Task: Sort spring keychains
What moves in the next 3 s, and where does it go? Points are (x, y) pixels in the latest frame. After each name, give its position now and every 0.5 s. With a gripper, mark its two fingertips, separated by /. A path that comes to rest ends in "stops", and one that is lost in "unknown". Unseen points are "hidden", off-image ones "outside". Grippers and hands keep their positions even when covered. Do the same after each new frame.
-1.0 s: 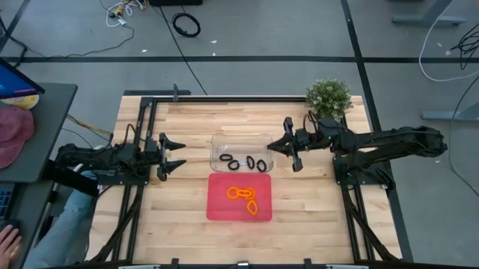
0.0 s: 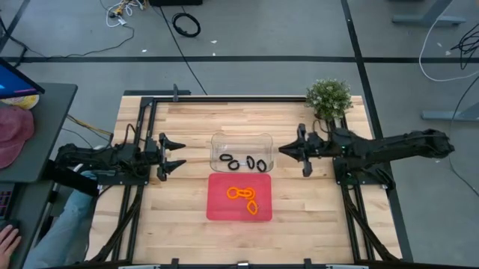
robot's right gripper: (278, 150)/(277, 148) (303, 144)/(303, 143) (303, 143)/(303, 142) (298, 150)/(298, 148) stops

